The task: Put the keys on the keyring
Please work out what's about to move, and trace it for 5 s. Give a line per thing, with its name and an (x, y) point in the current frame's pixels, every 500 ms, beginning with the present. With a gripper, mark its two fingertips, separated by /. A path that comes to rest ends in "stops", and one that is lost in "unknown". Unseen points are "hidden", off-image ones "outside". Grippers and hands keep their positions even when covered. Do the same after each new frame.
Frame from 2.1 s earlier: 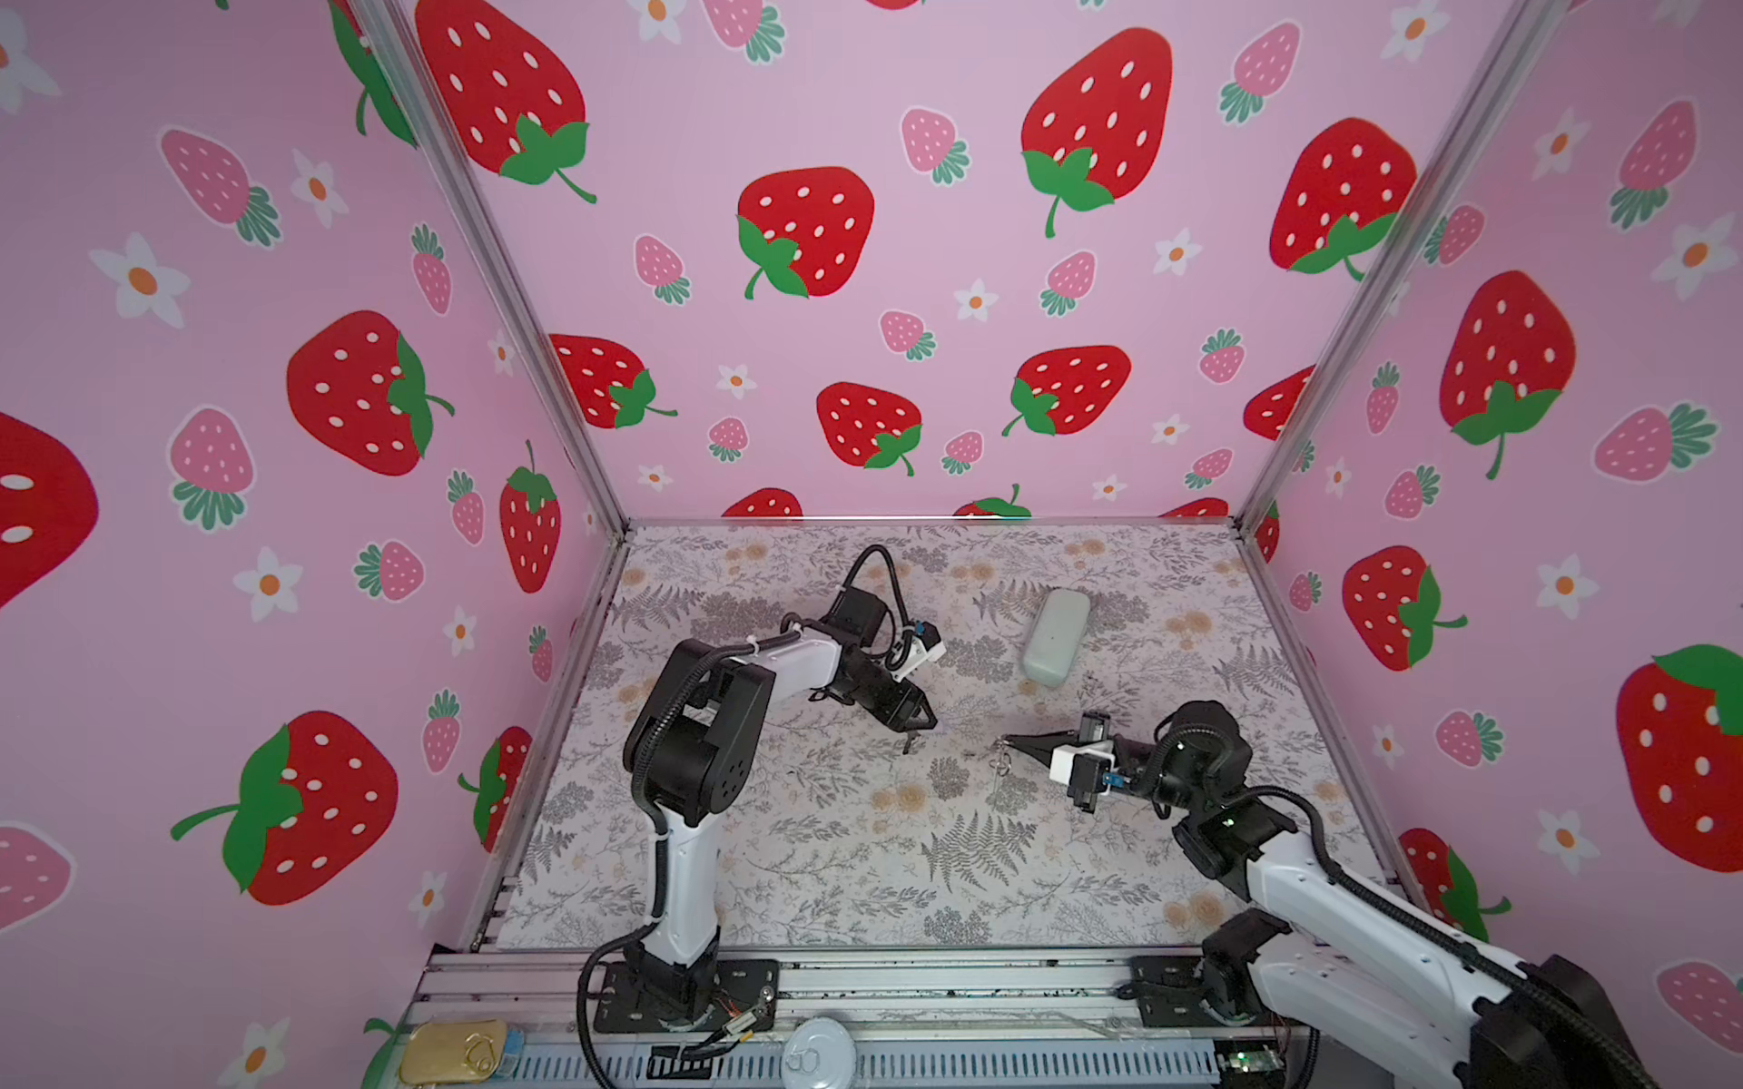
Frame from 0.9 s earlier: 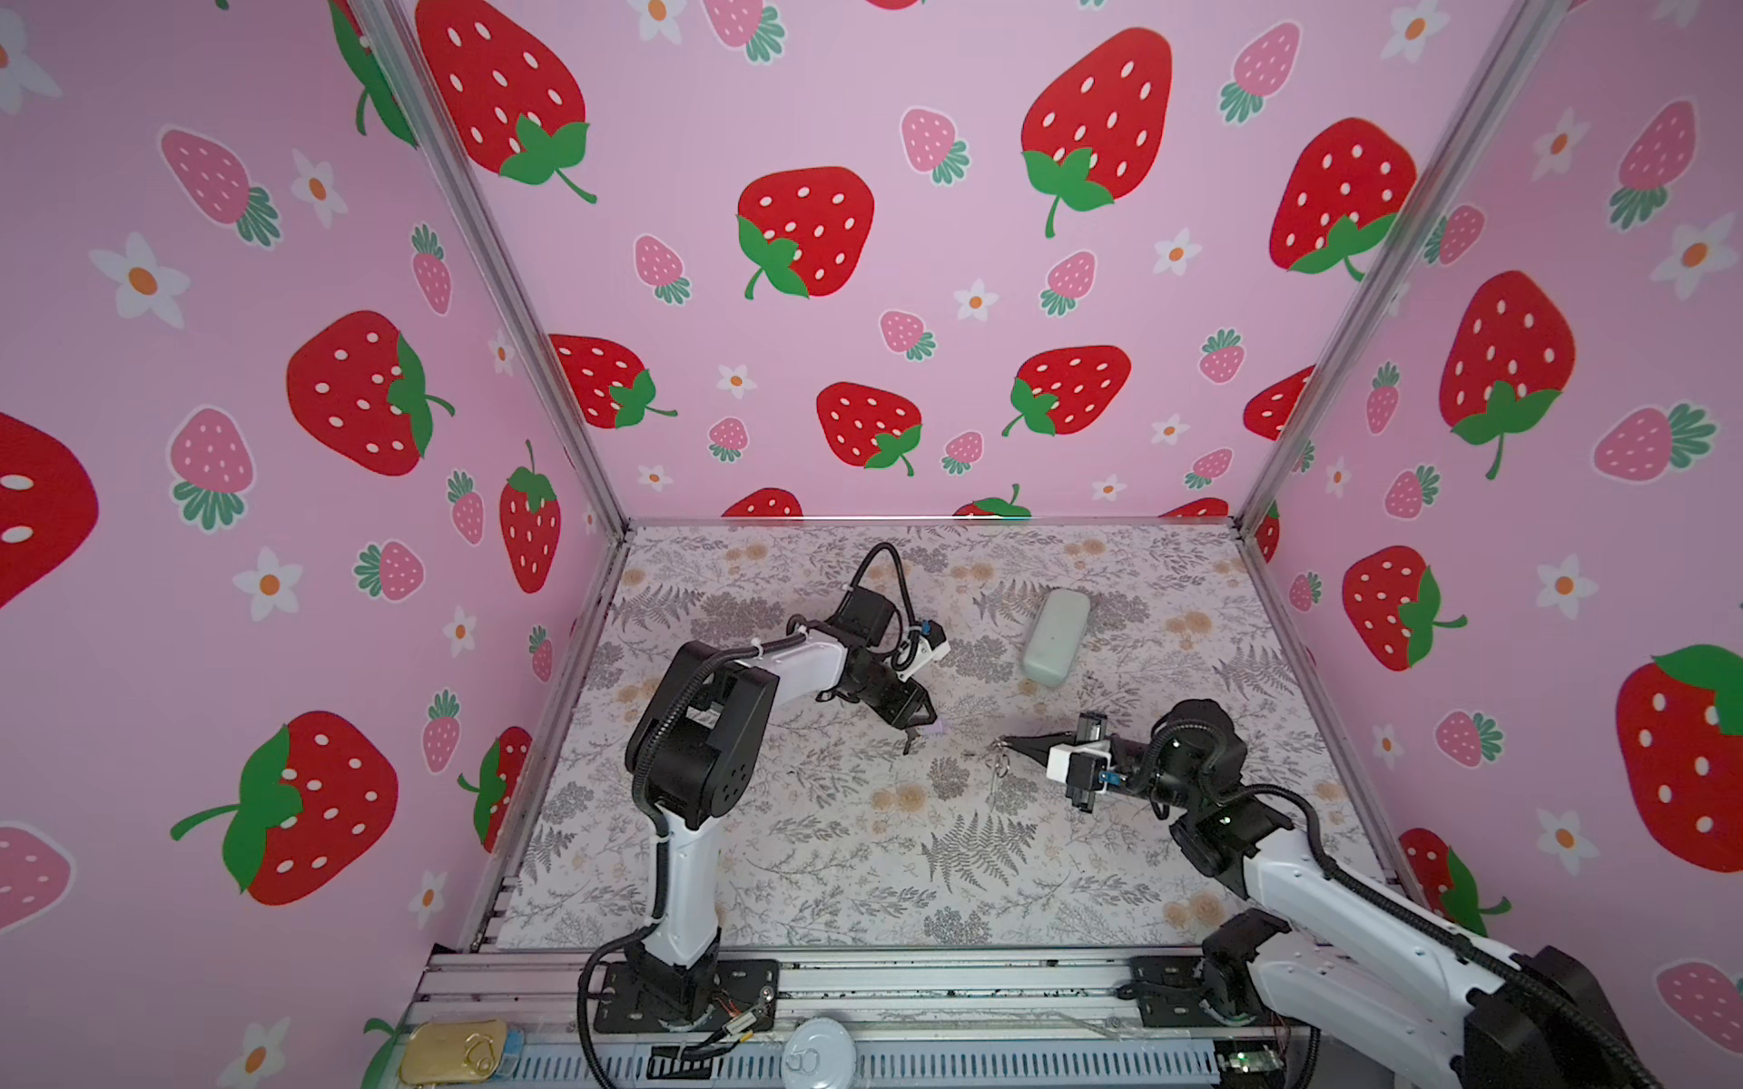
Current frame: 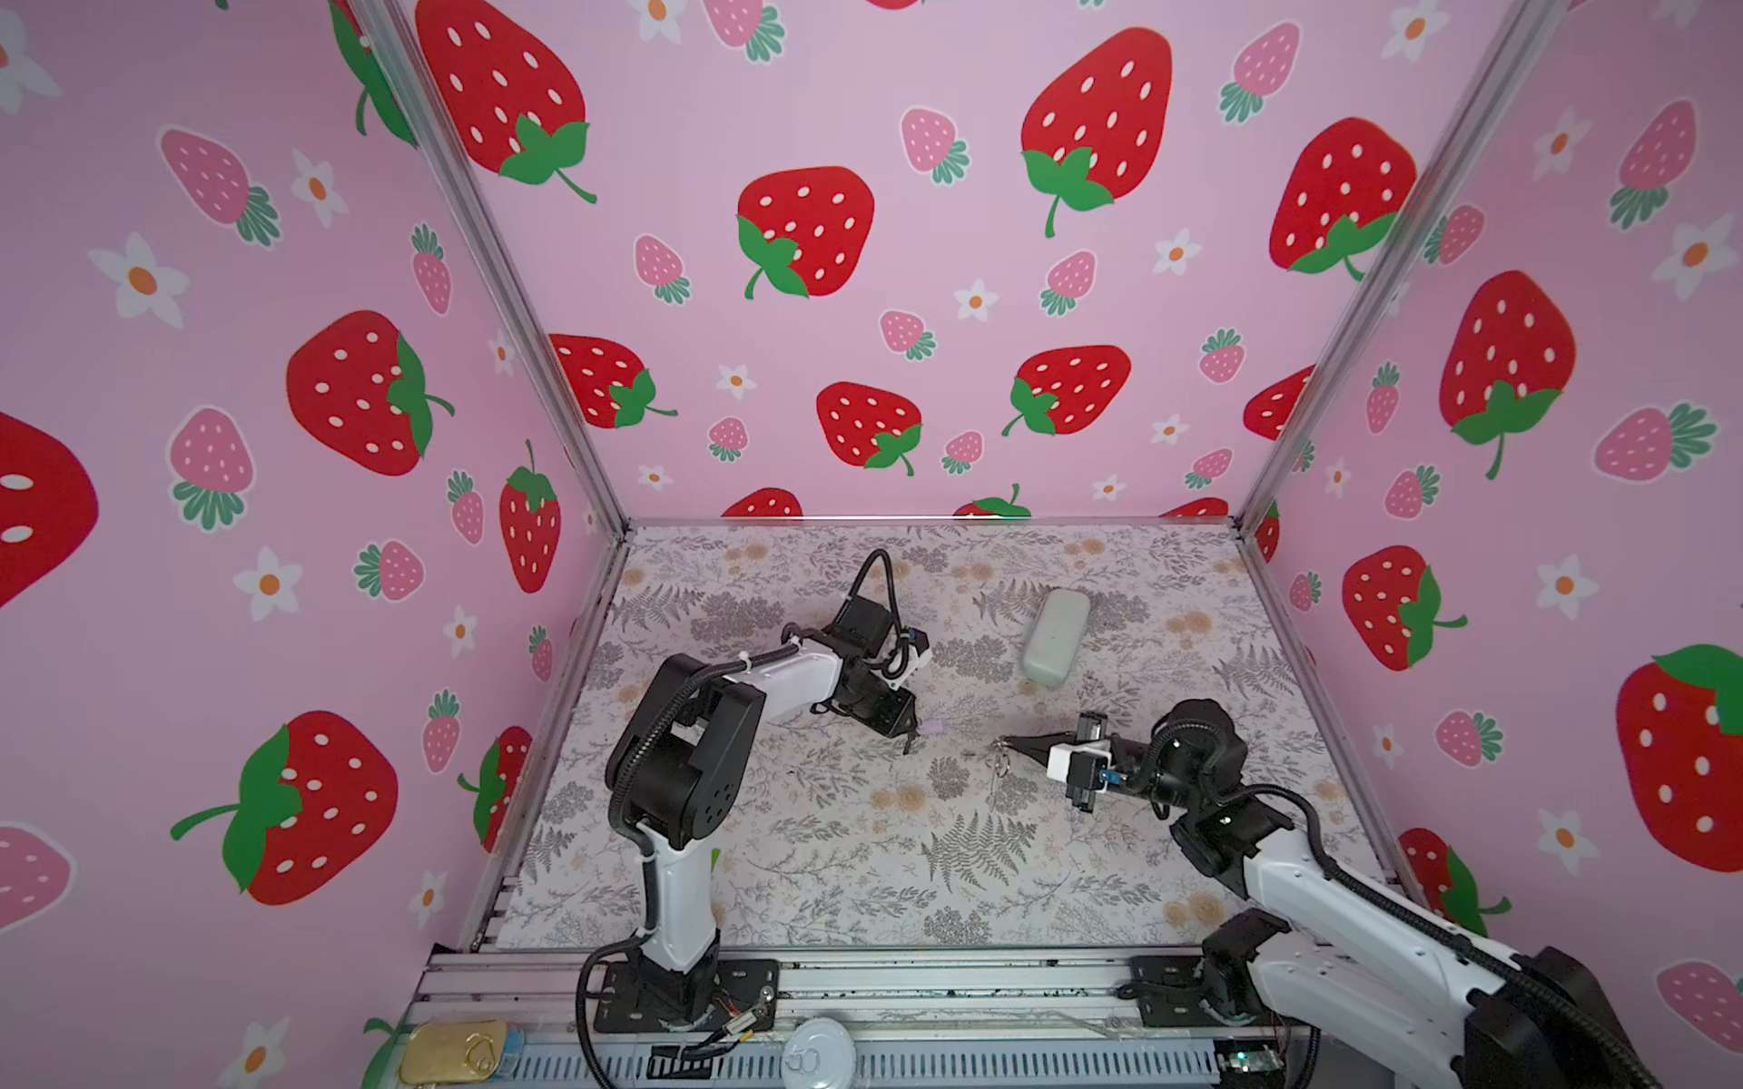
robot's left gripper: (904, 722)/(915, 729) (914, 729)/(924, 736) (922, 740)/(940, 748) (940, 749)/(967, 756) (930, 708)/(948, 719) (919, 734)/(942, 736) (930, 734)/(955, 727) (929, 748)/(950, 738) (929, 747)/(944, 739) (928, 740)/(933, 737) (921, 732)/(921, 732)

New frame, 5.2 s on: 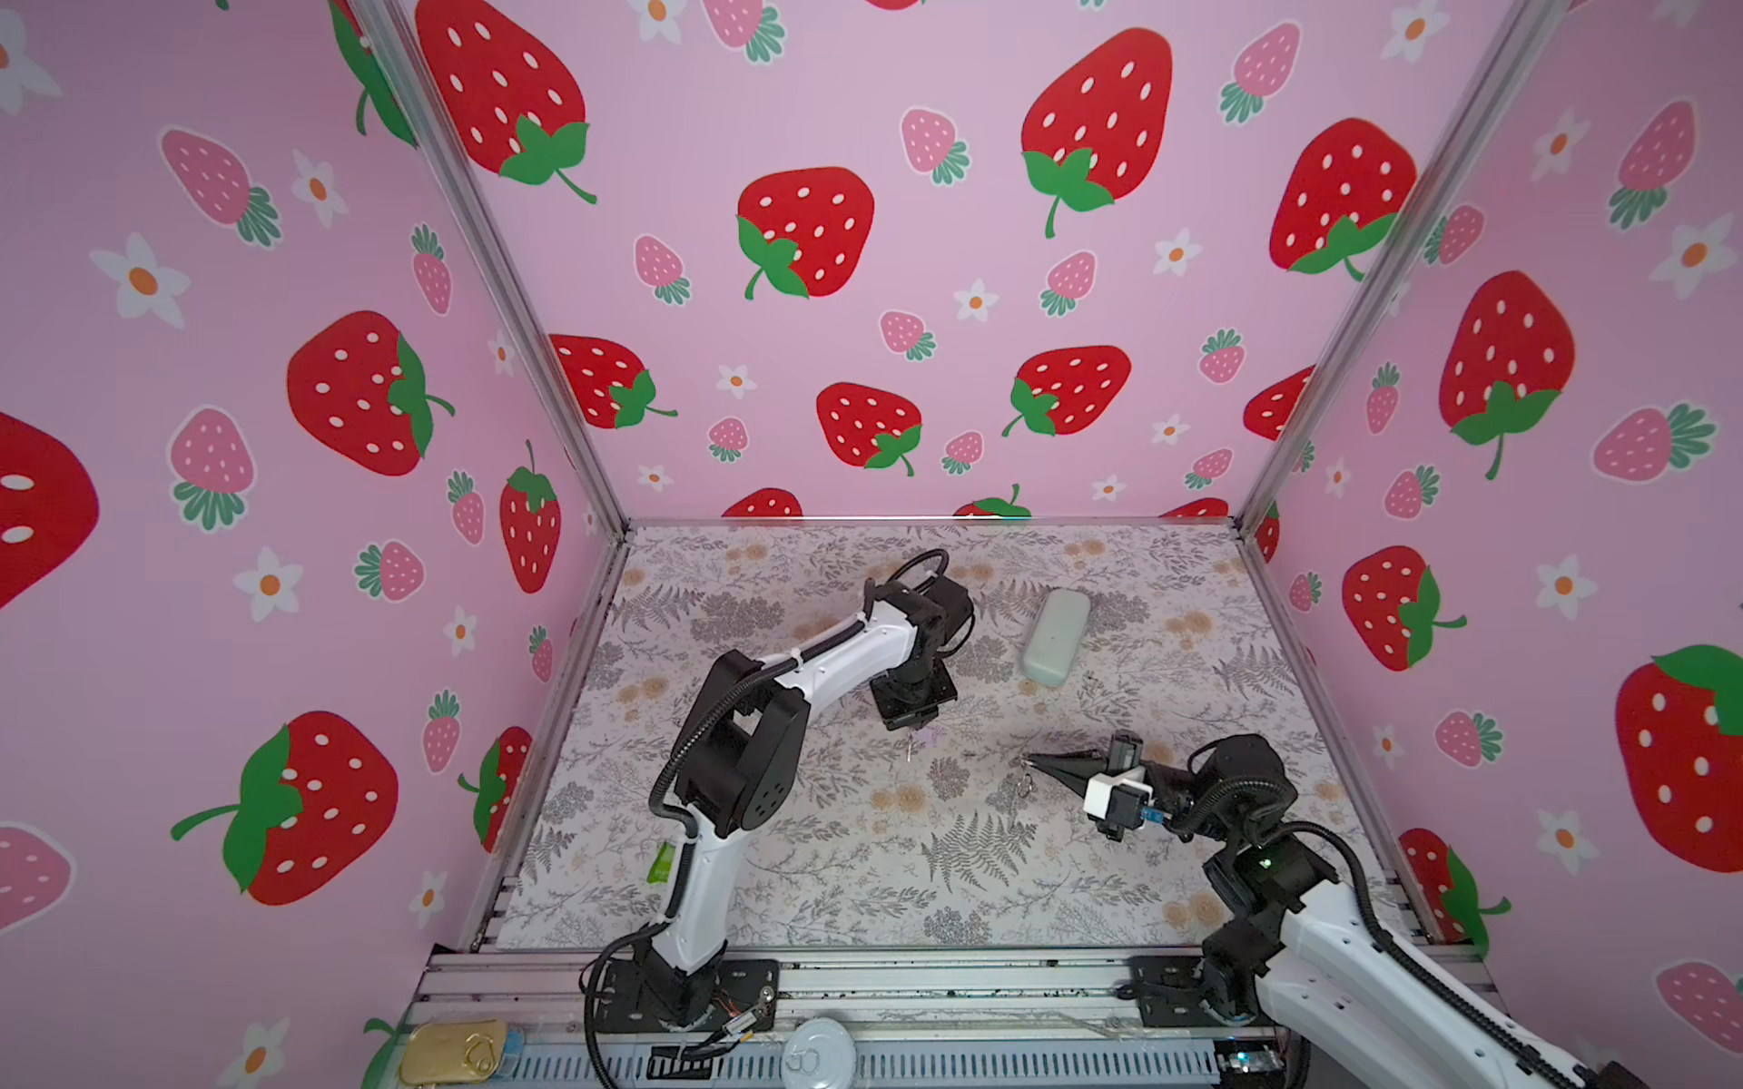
key with purple tag: (918, 735) hidden hidden hidden hidden hidden hidden hidden hidden (1000, 737) (1002, 743)
metal keyring: (1021, 762) (1016, 757) (1009, 748) (1003, 737) (1008, 721) (1002, 719) (1002, 721) hidden hidden hidden hidden
robot's left gripper: (919, 726)/(919, 726) (931, 714)/(931, 714) (953, 687)/(953, 687) (967, 684)/(967, 684) (970, 693)/(970, 693) (976, 708)/(976, 708) (978, 716)/(978, 716) (981, 727)/(981, 727) stops
robot's right gripper: (1028, 759)/(1028, 759) (1023, 759)/(1023, 759) (1010, 751)/(1010, 751) (1011, 731)/(1011, 731) stops

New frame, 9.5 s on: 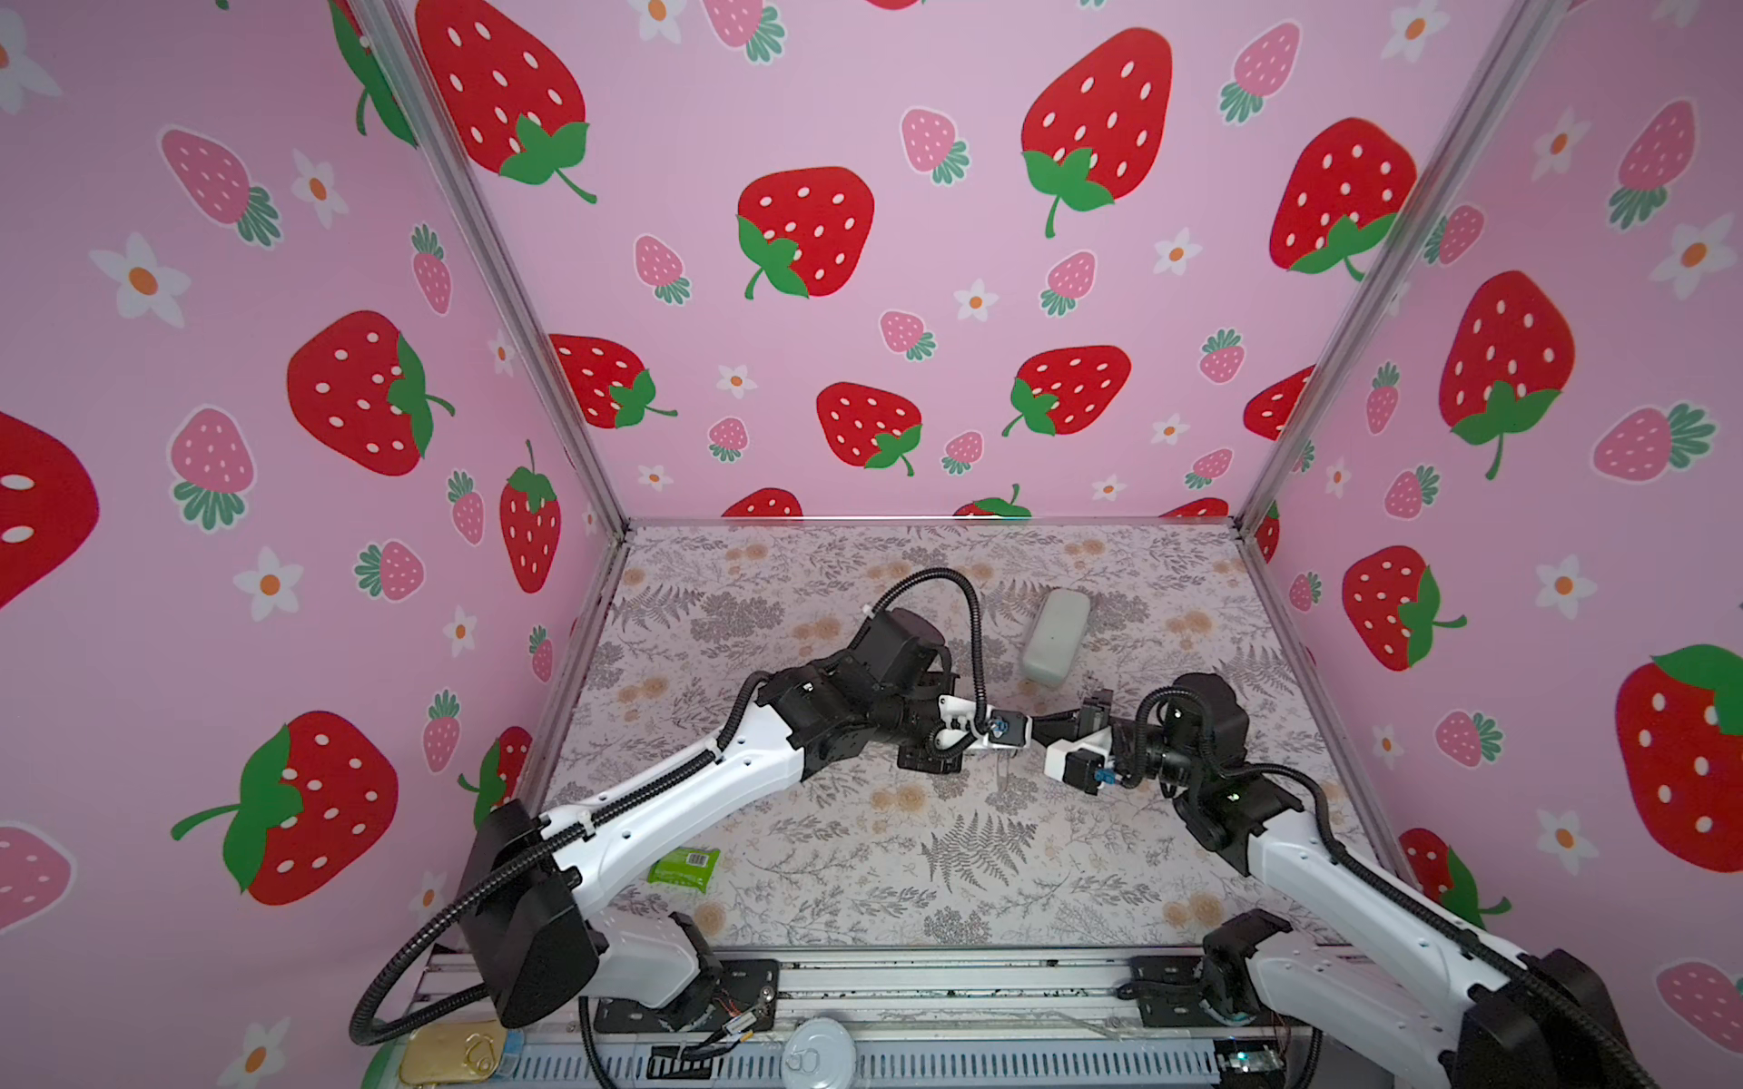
key with purple tag: (1002, 754) (1003, 752) (1005, 749) (1005, 749) (1005, 749) (1005, 749) (1005, 748) (995, 768) (953, 855) stops
robot's left gripper: (986, 732)/(986, 732) (985, 731)/(985, 731) (988, 729)/(988, 729) (987, 727)/(987, 727) (987, 726)/(987, 726) (989, 727)/(989, 727) (989, 727)/(989, 727) (990, 726)/(990, 726) (980, 713)/(981, 723) (926, 787)/(934, 801) (930, 826)/(939, 836)

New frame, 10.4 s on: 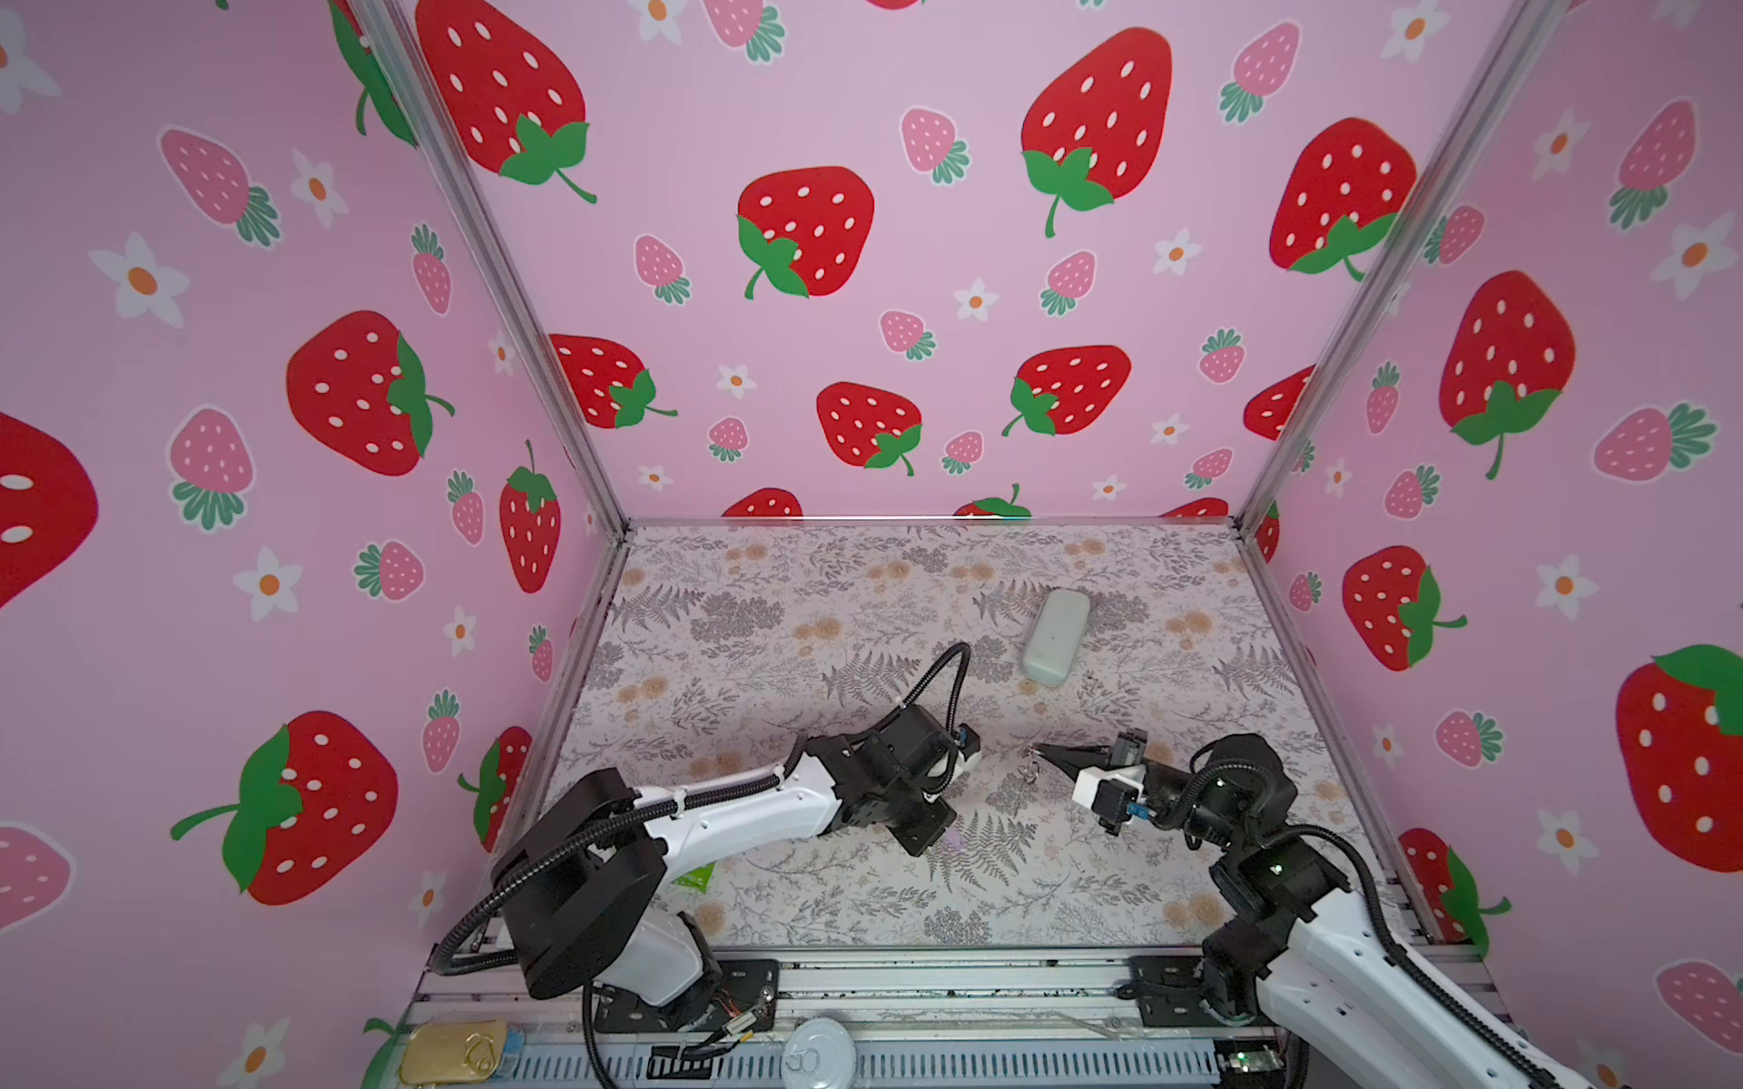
robot's left gripper: (937, 819)/(937, 819) (941, 795)/(941, 795) (948, 765)/(948, 765) (953, 757)/(953, 757) (965, 749)/(965, 749) (966, 750)/(966, 750) (969, 748)/(969, 748) stops
robot's right gripper: (1037, 749)/(1037, 749) (1028, 760)/(1028, 760) (1007, 778)/(1007, 778) (996, 763)/(996, 763) (990, 763)/(990, 763) (988, 753)/(988, 753) (987, 754)/(987, 754) (986, 755)/(986, 755) (985, 756)/(985, 756) (985, 769)/(985, 769) (992, 772)/(992, 772)

